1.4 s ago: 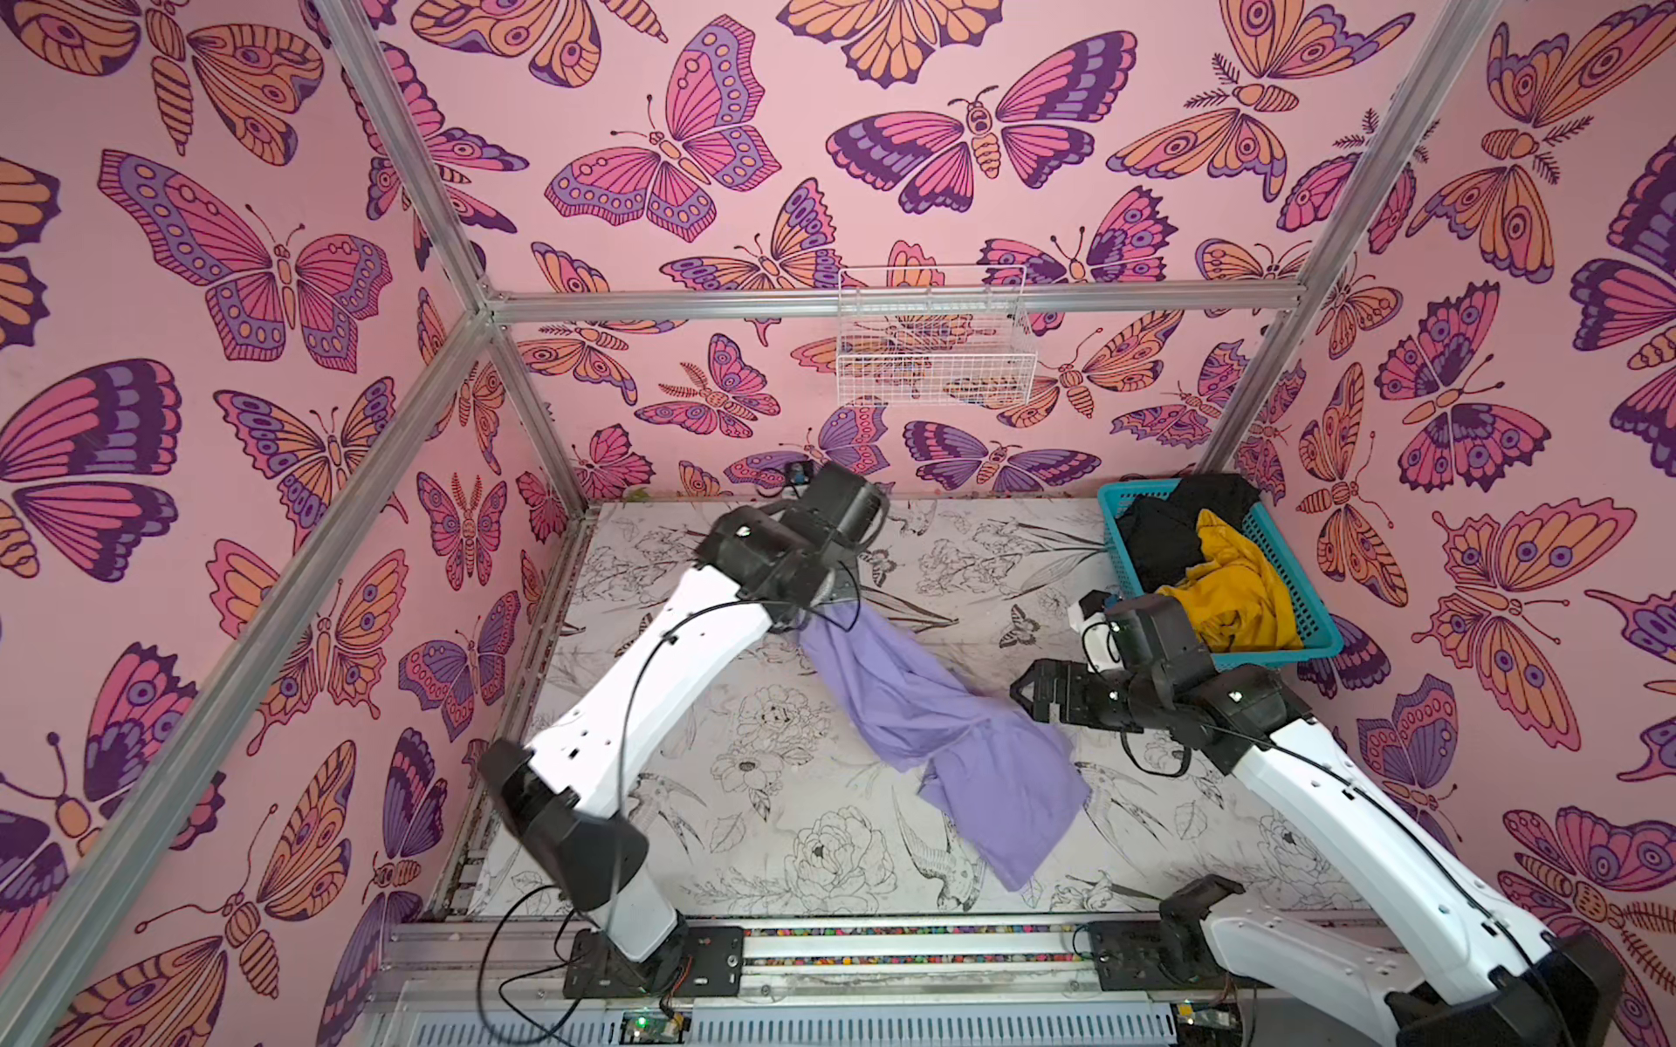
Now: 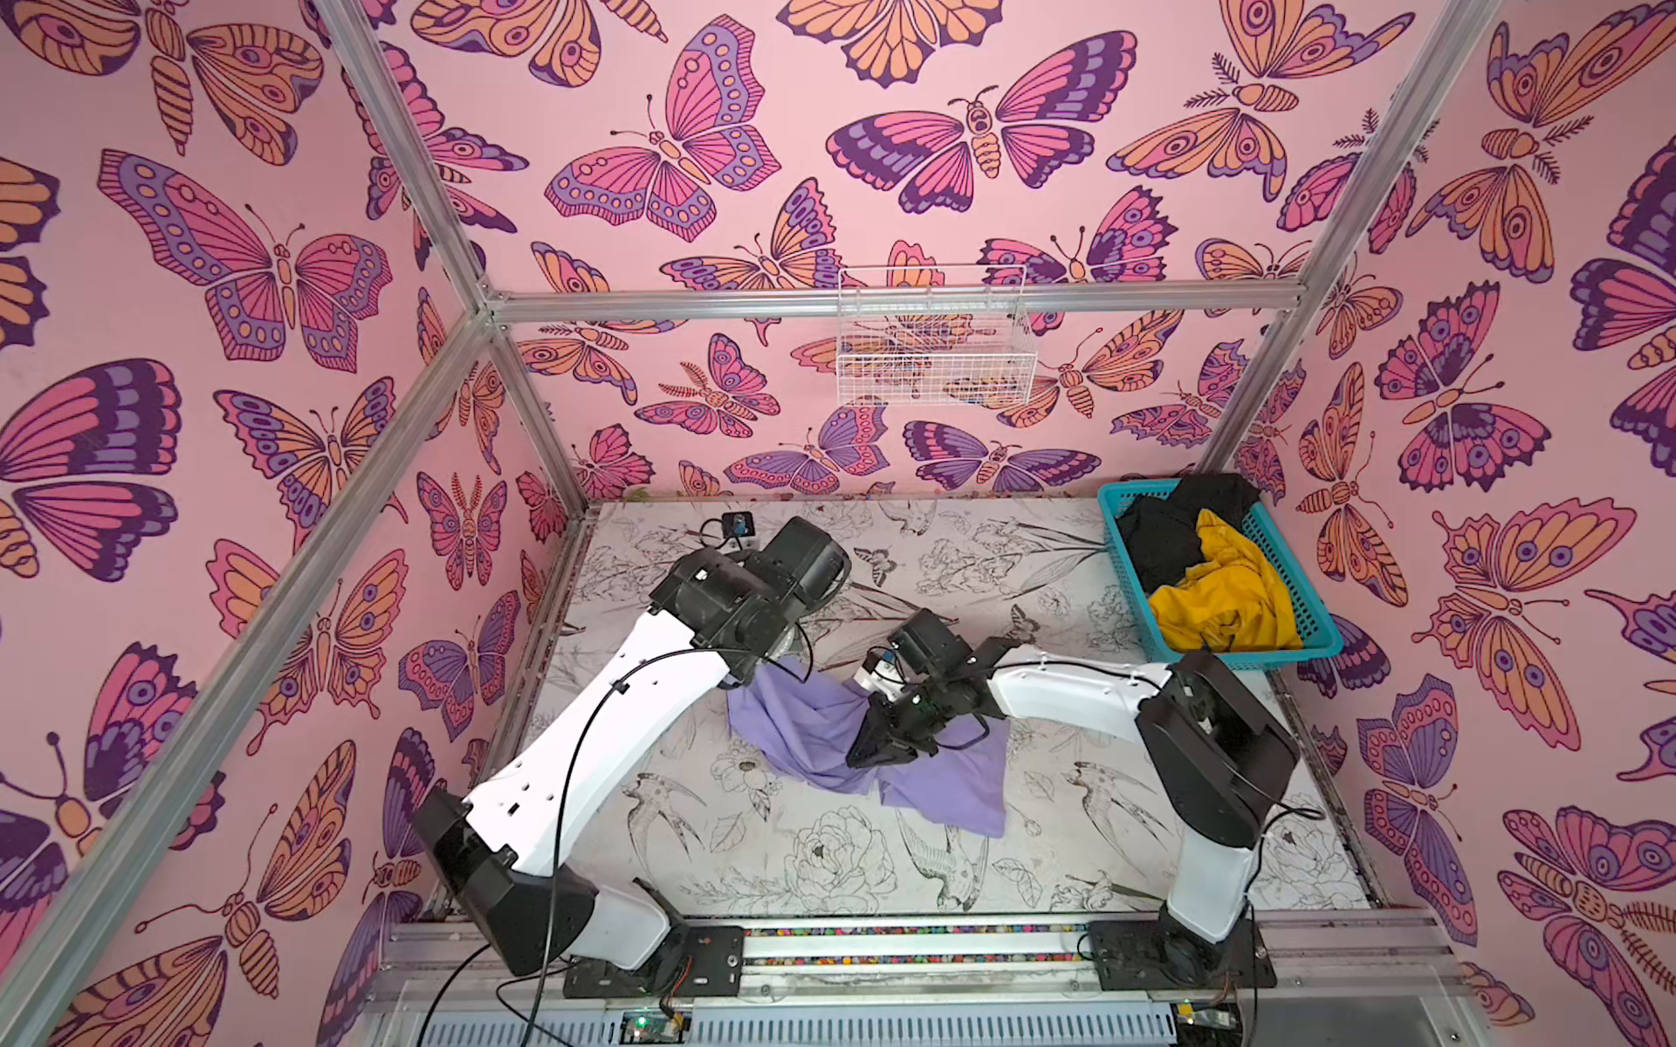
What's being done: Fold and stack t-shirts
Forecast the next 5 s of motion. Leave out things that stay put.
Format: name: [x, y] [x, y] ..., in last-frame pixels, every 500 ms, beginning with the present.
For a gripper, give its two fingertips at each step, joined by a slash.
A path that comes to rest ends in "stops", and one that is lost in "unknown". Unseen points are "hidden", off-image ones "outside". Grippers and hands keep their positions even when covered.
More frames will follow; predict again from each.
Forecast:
purple t-shirt: [875, 741] [871, 740] [867, 739] [864, 738] [863, 737] [862, 736] [859, 736] [890, 717] [909, 712] [917, 690] [919, 670]
robot's left gripper: [742, 625]/[743, 625] [733, 628]/[735, 628] [730, 623]/[731, 623] [726, 623]/[728, 623] [720, 625]/[721, 625] [717, 626]/[719, 626] [714, 631]/[716, 631] [728, 678]/[730, 678] [857, 766]/[858, 766] [967, 751]/[968, 750] [894, 734]/[895, 733]
robot's right gripper: [849, 761]/[855, 763] [861, 754]/[887, 754] [868, 796]/[894, 797] [851, 768]/[876, 769] [851, 772]/[876, 773] [854, 776]/[879, 775] [847, 759]/[848, 759] [911, 643]/[913, 643] [938, 565]/[940, 564] [1020, 453]/[1022, 453] [837, 507]/[839, 507]

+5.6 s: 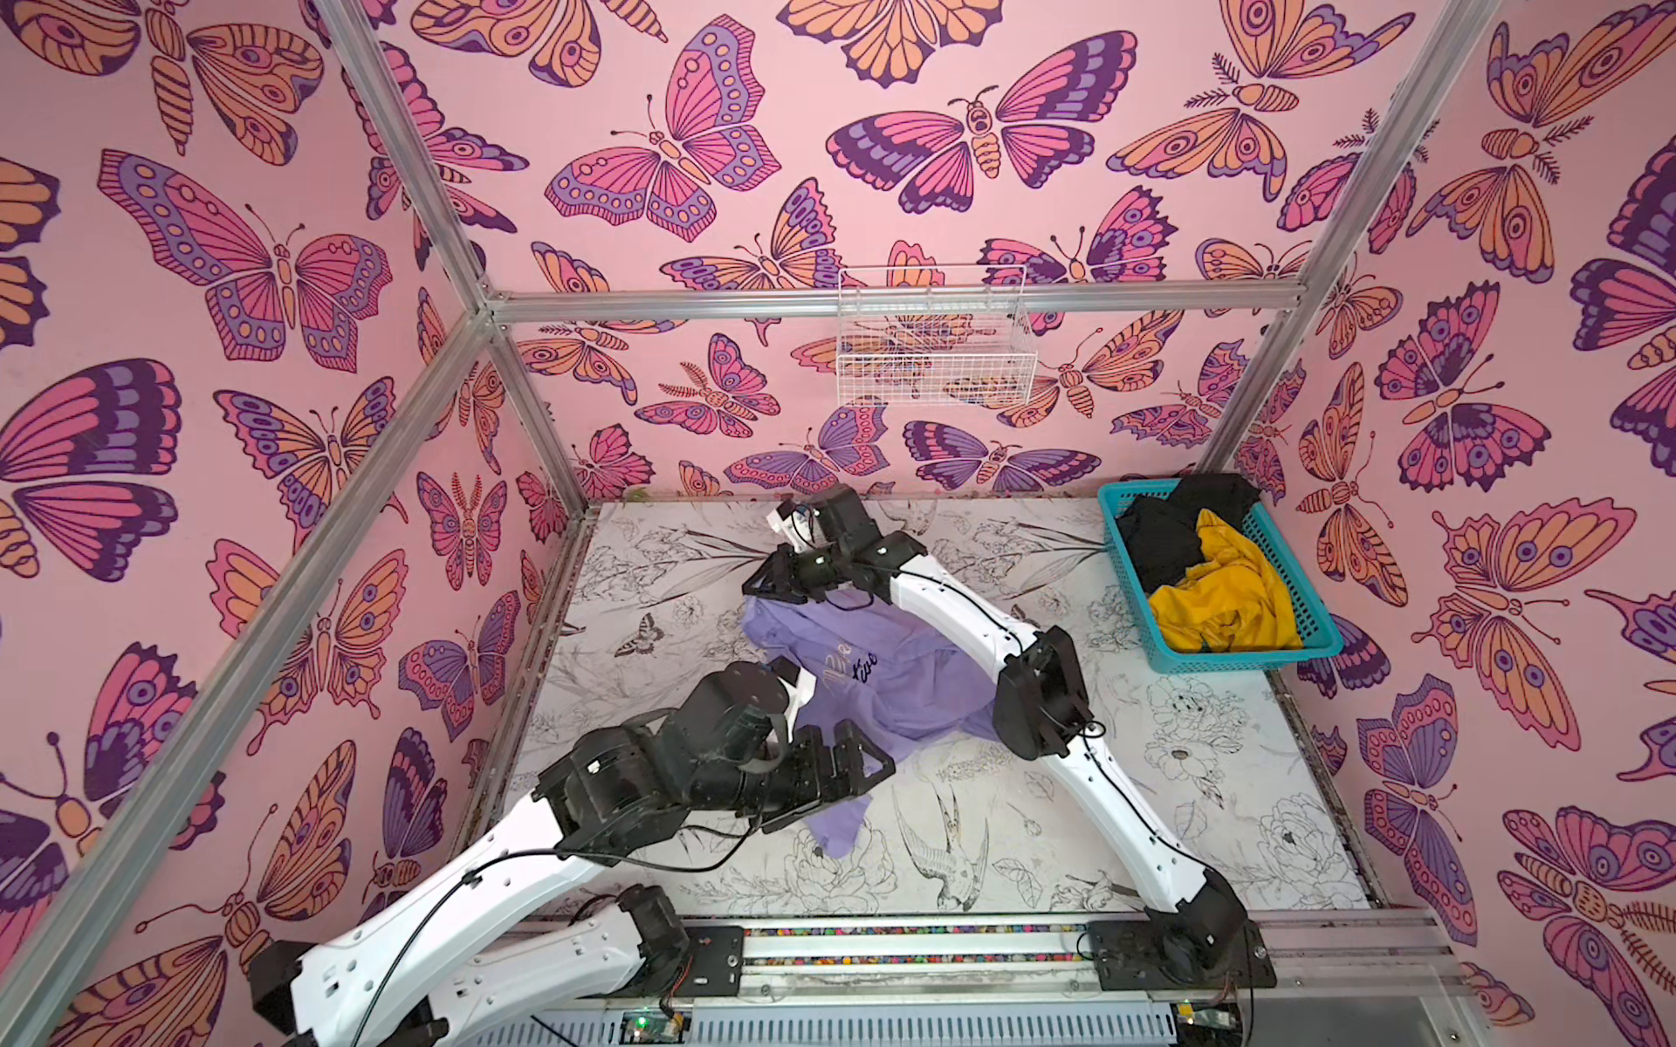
purple t-shirt: [880, 688] [883, 684] [883, 681] [878, 685] [873, 690] [866, 693] [849, 697] [841, 701] stops
robot's left gripper: [830, 794]/[893, 766] [840, 790]/[906, 762] [869, 779]/[936, 756] [843, 761]/[889, 744] [854, 705]/[856, 703] [839, 712]/[839, 711] [736, 777]/[737, 776] [862, 668]/[878, 660] [875, 661]/[900, 657] [860, 661]/[889, 665] [854, 667]/[883, 674]
robot's right gripper: [742, 586]/[748, 588] [757, 569]/[787, 571] [788, 563]/[811, 578] [819, 618]/[854, 617] [950, 656]/[955, 654] [999, 680]/[1001, 680] [999, 717]/[1001, 717] [956, 704]/[983, 698] [972, 676]/[999, 670] [982, 683]/[1009, 679] [983, 683]/[1010, 679]

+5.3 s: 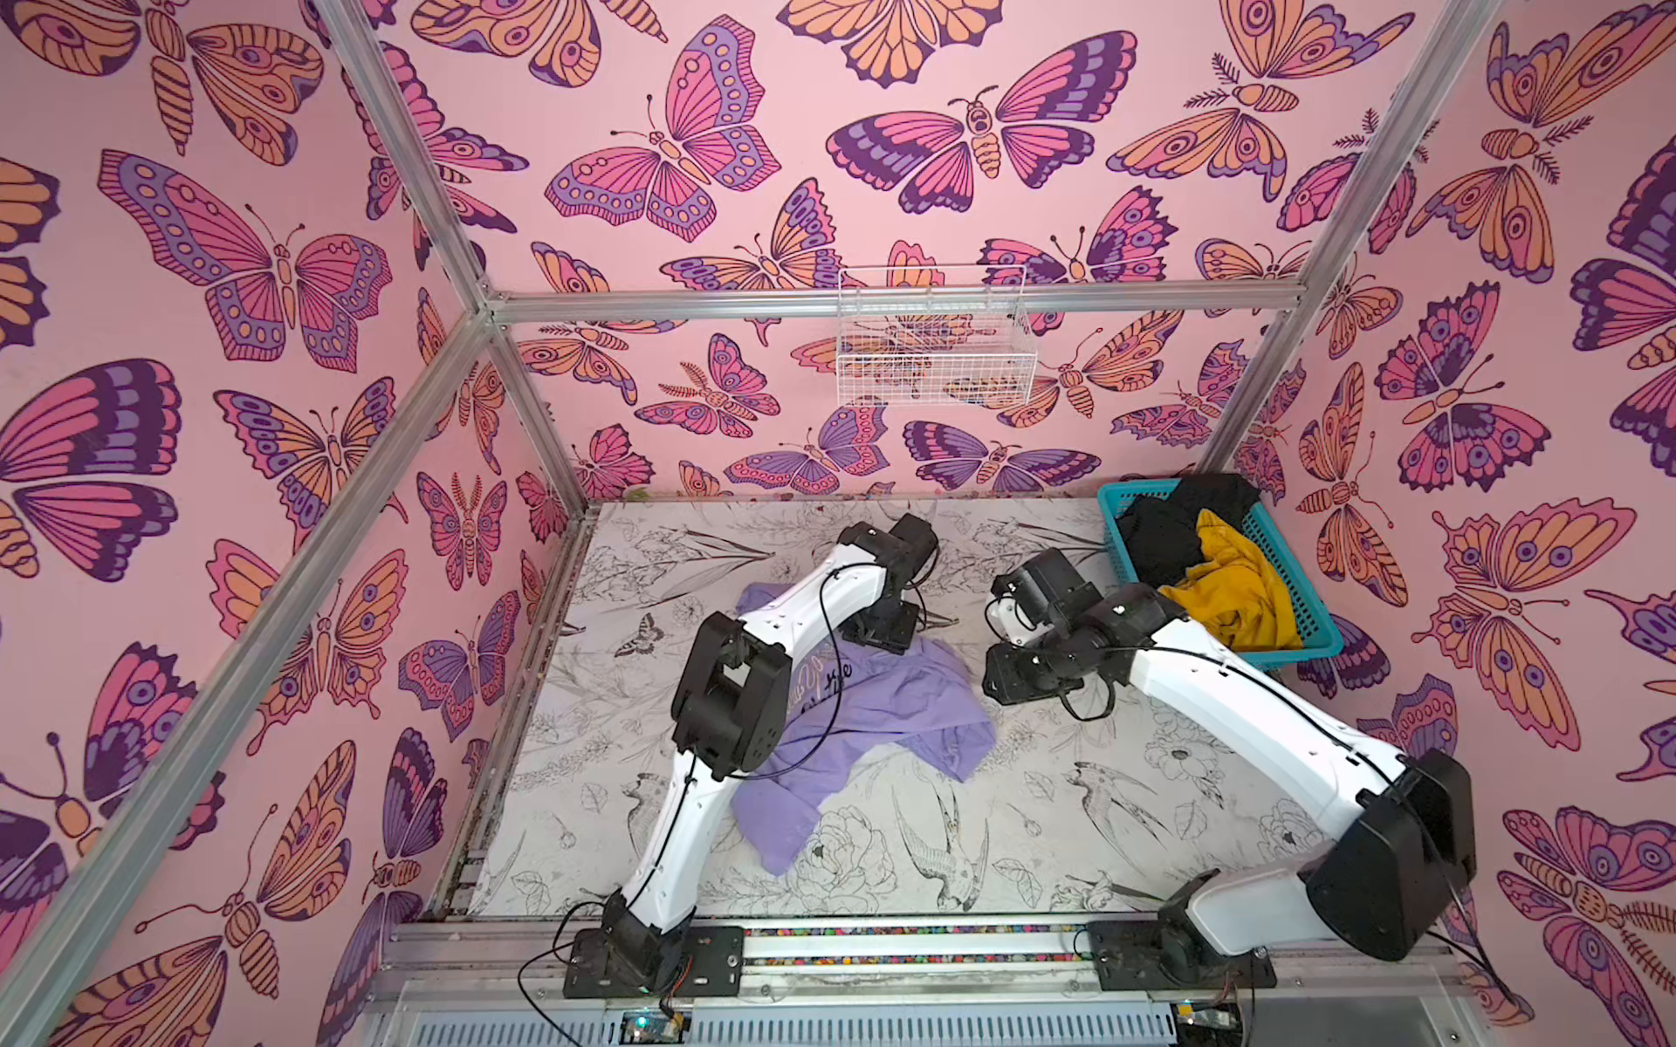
purple t-shirt: [841, 709] [841, 709] [841, 709] [828, 705] [818, 708] [816, 710] [812, 706] [804, 704] [803, 704] stops
robot's left gripper: [868, 644]/[896, 651] [864, 667]/[890, 675] [875, 667]/[876, 667] [845, 597]/[846, 597] [800, 576]/[801, 576] [796, 581]/[797, 581] [781, 565]/[782, 565] [774, 571]/[776, 571] stops
robot's right gripper: [985, 689]/[1011, 685] [985, 690]/[1011, 686] [988, 694]/[1012, 690] [986, 711]/[1009, 708] [931, 684]/[953, 680] [887, 650]/[908, 643] [877, 662]/[897, 654] [856, 630]/[875, 622] [837, 653]/[855, 644] [833, 631]/[851, 621] [836, 639]/[848, 633]

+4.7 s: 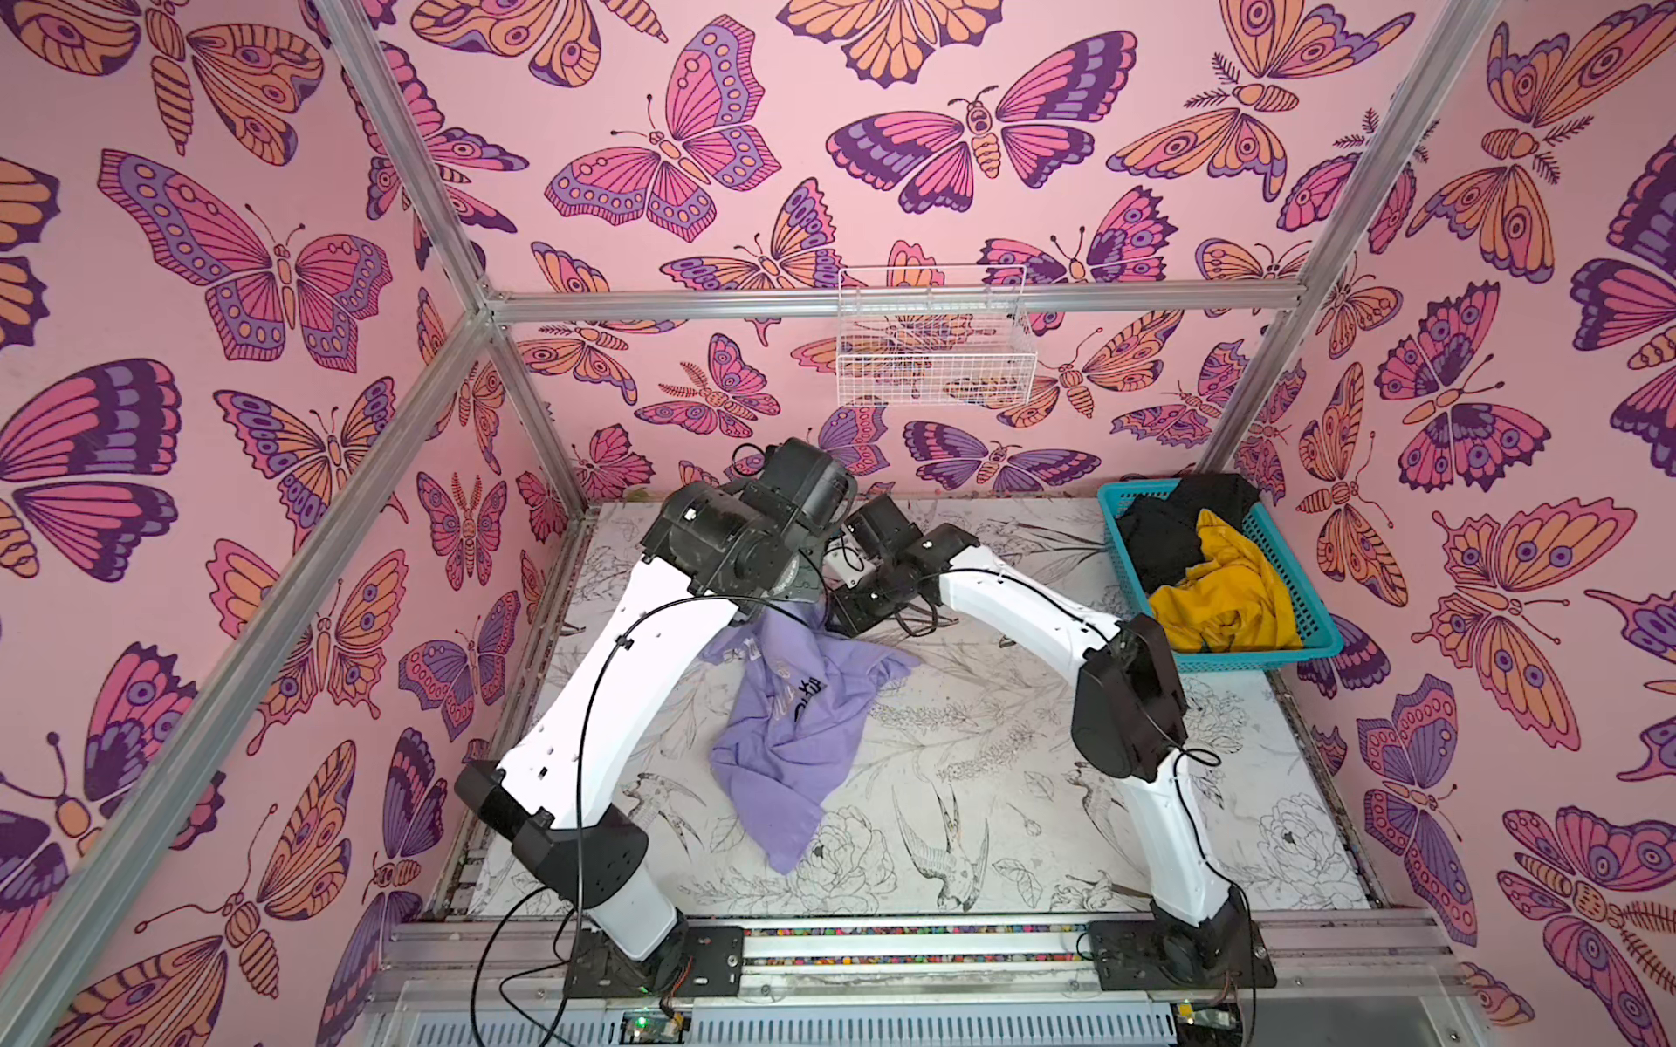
purple t-shirt: [793, 707] [788, 709] [786, 709] [786, 709] [786, 709] [787, 709] [788, 709] [801, 698] [838, 675] [922, 694] [963, 708]
robot's left gripper: [775, 568]/[776, 568] [759, 567]/[760, 567] [758, 567]/[759, 567] [758, 569]/[759, 569] [758, 568]/[760, 568] [762, 569]/[763, 569] [763, 570]/[764, 570] [760, 568]/[761, 569] [732, 565]/[733, 565] [679, 595]/[680, 595] [753, 645]/[754, 645]
robot's right gripper: [825, 625]/[843, 615] [835, 635]/[849, 628] [817, 629]/[836, 620] [795, 626]/[812, 619] [820, 640]/[839, 627] [831, 658]/[850, 644] [795, 628]/[813, 615] [808, 643]/[809, 642] [953, 564]/[955, 563] [1045, 578]/[1047, 576] [1051, 557]/[1052, 556]

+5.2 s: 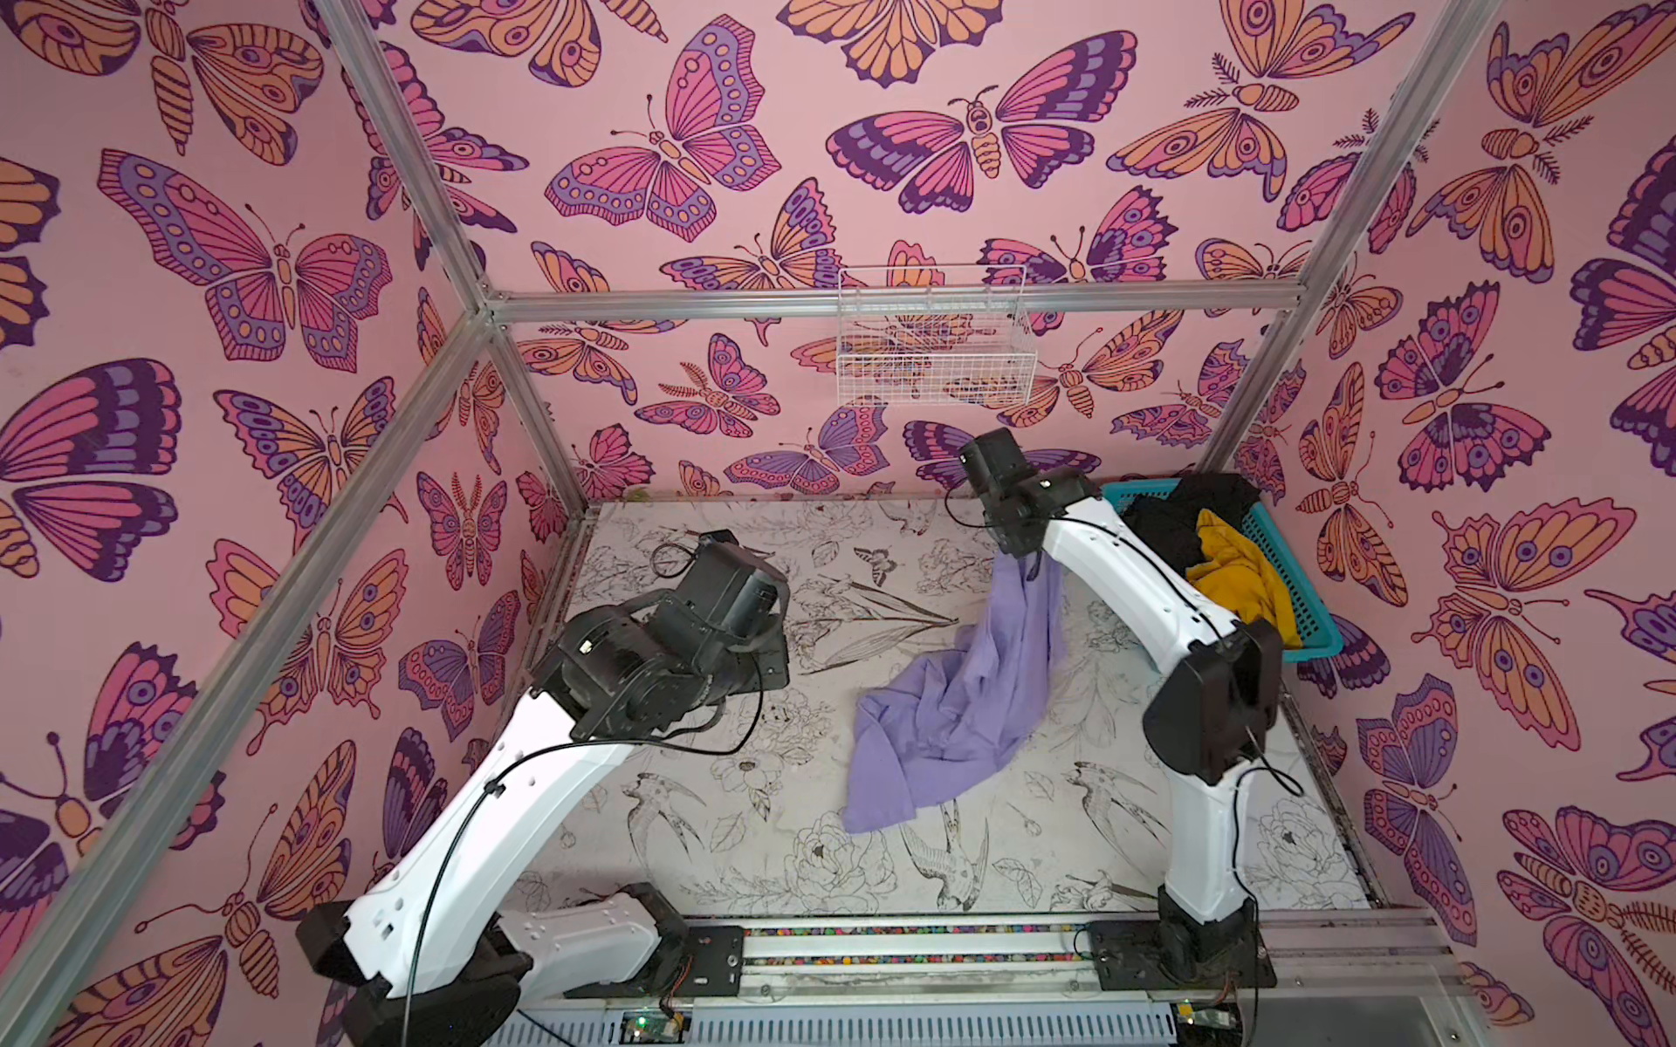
purple t-shirt: [966, 701] [965, 695] [964, 688] [963, 683] [961, 683] [961, 683] [961, 682] [961, 681] [949, 669] [917, 653] [880, 667]
robot's left gripper: [762, 649]/[763, 649] [809, 680]/[810, 680] [887, 763]/[918, 758] [881, 754]/[917, 751] [882, 715]/[913, 717] [867, 739]/[898, 741] [885, 728]/[917, 728] [876, 736]/[906, 736] [875, 708]/[876, 708] [775, 638]/[777, 637] [774, 630]/[775, 630]
robot's right gripper: [1040, 514]/[1042, 513] [1025, 491]/[1067, 476] [1074, 512]/[1134, 503] [1062, 538]/[1119, 527] [1079, 538]/[1139, 528] [1070, 547]/[1128, 536] [1062, 554]/[1119, 542] [1066, 569]/[1121, 558] [1066, 582]/[1120, 572] [1030, 720]/[1070, 718] [932, 729]/[960, 727]

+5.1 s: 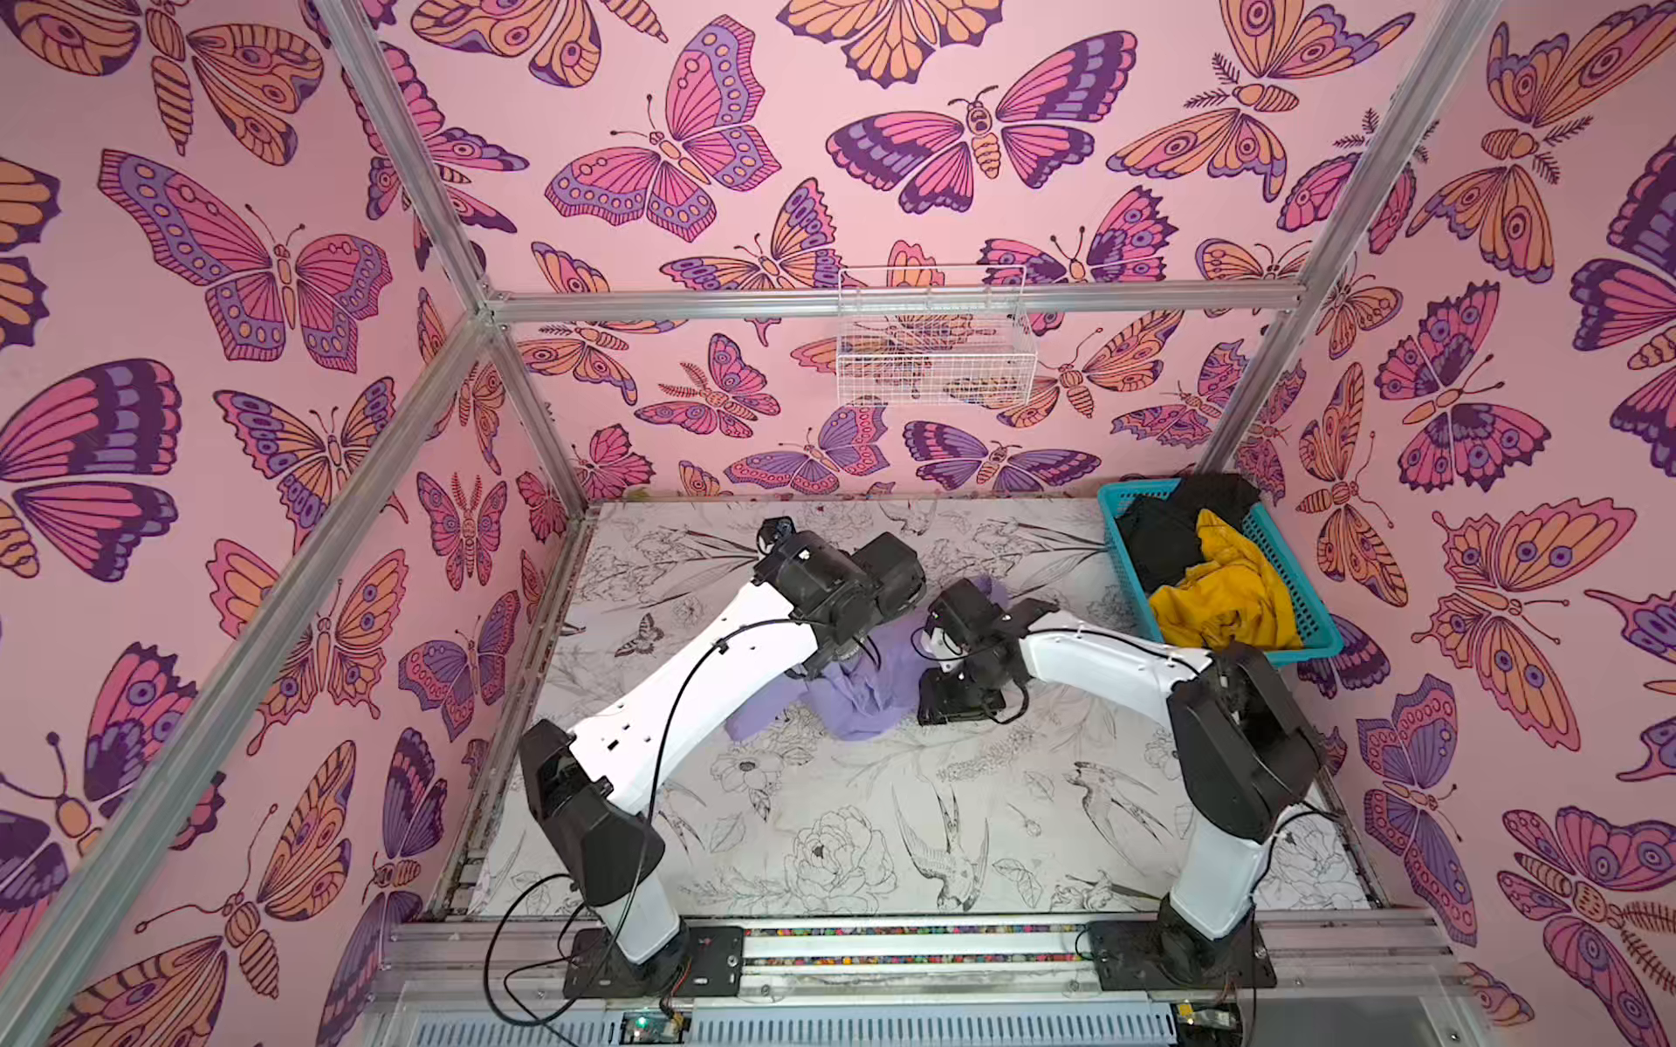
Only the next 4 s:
purple t-shirt: [872, 670] [862, 665] [846, 662] [868, 673] [908, 679] [884, 666] [865, 672] stops
robot's left gripper: [773, 630]/[775, 629] [746, 632]/[747, 632] [740, 637]/[741, 637] [735, 647]/[736, 646] [735, 653]/[737, 653] [716, 676]/[717, 676] [749, 670]/[750, 669] stops
robot's right gripper: [921, 720]/[948, 717] [933, 706]/[962, 699] [918, 682]/[946, 679] [946, 668]/[949, 668] [946, 604]/[956, 602] [926, 628]/[959, 620] [972, 718]/[997, 711] [947, 711]/[972, 703] [965, 714]/[966, 714]

